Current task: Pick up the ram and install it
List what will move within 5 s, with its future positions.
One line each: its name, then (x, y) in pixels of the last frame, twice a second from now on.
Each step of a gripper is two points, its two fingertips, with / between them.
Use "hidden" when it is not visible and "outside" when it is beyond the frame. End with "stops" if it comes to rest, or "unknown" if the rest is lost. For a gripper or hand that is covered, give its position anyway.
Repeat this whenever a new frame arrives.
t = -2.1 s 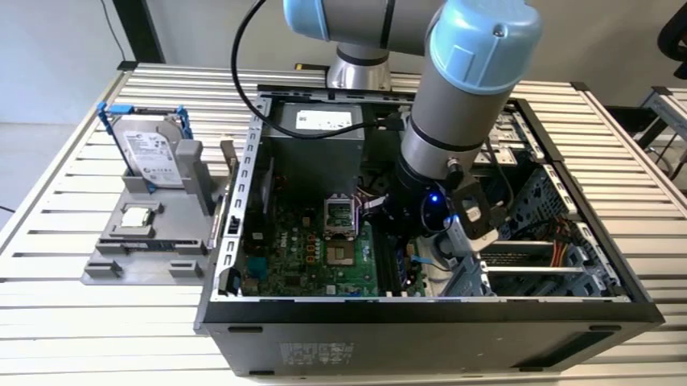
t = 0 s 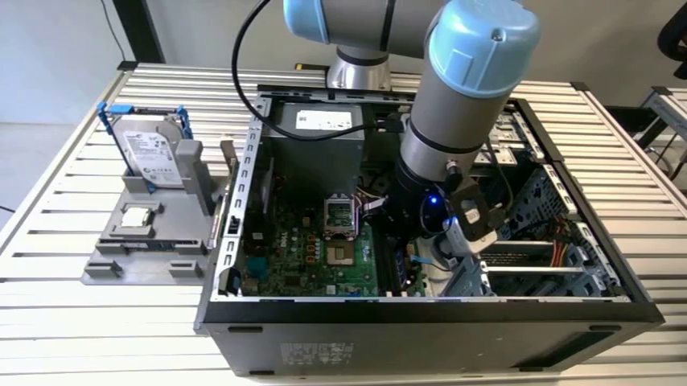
gripper: (398, 247)/(398, 247) (398, 247)/(398, 247) (429, 245)/(371, 243) (433, 238)/(373, 236) (438, 229)/(375, 226) (439, 226)/(376, 224) (406, 231)/(406, 231) stops

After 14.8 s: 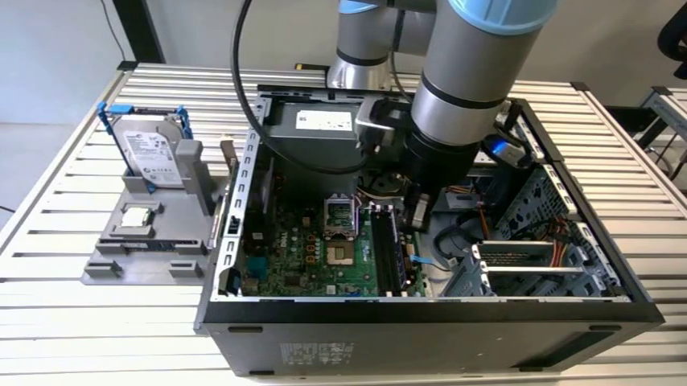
gripper: (408, 229)/(408, 229) (408, 229)/(408, 229) (409, 229)/(409, 229) (408, 229)/(408, 229) (406, 232)/(406, 232) (405, 234)/(405, 234) (404, 235)/(404, 235) (400, 238)/(400, 238) (397, 242)/(397, 242) (397, 238)/(397, 238) (401, 229)/(401, 229)

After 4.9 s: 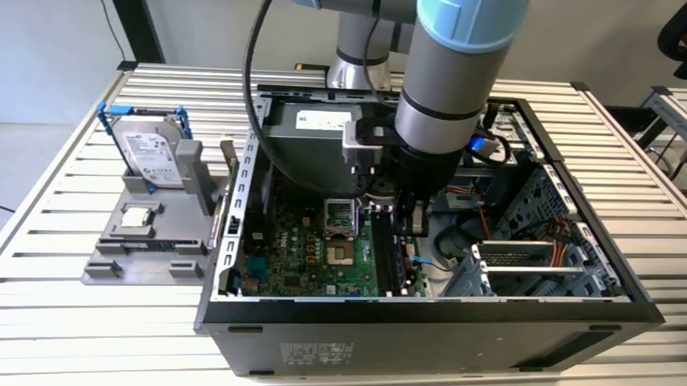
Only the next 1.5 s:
gripper: (400, 230)/(400, 230) (403, 221)/(403, 221) (407, 210)/(407, 210) (408, 208)/(408, 208)

